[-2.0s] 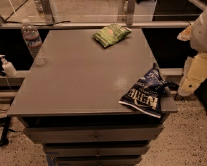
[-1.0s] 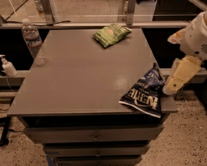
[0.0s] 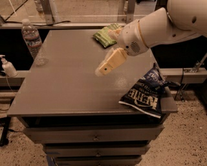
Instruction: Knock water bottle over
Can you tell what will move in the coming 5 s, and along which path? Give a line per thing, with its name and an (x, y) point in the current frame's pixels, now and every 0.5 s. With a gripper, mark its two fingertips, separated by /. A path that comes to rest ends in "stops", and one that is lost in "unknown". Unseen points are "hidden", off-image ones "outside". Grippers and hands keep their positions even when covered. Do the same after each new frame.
robot gripper with yellow fingers: (98, 73)/(110, 34) (92, 73)/(105, 34) (79, 69)/(95, 33) (68, 64)/(85, 31) (60, 60)/(77, 29) (55, 56)/(71, 28) (52, 54)/(68, 27) (47, 54)/(63, 28) (41, 54)/(59, 29) (33, 53)/(53, 29) (27, 52)/(47, 30)

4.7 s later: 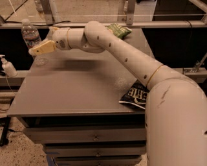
clear plastic water bottle: (34, 43) (34, 43) (34, 43) (34, 43) (38, 41) (46, 38) (56, 33) (65, 34) (73, 47) (81, 62) (87, 69)
robot gripper with yellow fingers: (31, 52)/(50, 29) (26, 51)/(45, 30) (21, 51)/(40, 32) (23, 46)/(34, 37) (29, 44)/(38, 37) (38, 41)/(46, 34) (49, 38)/(55, 31) (60, 41)/(65, 33) (70, 55)/(72, 45) (79, 70)/(81, 58) (85, 78)/(85, 65)

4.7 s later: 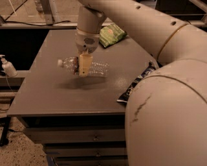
clear plastic water bottle: (84, 67) (88, 70) (91, 73) (94, 75) (96, 75) (95, 73) (94, 68) (95, 71) stops
robot gripper with yellow fingers: (83, 76)/(84, 63) (86, 79)/(86, 65) (89, 82)/(89, 68) (91, 85)/(90, 69) (92, 86)/(91, 64) (93, 86)/(91, 60) (93, 87)/(92, 59) (96, 84)/(95, 57) (101, 81)/(99, 52) (114, 76)/(116, 43) (120, 72)/(125, 37)

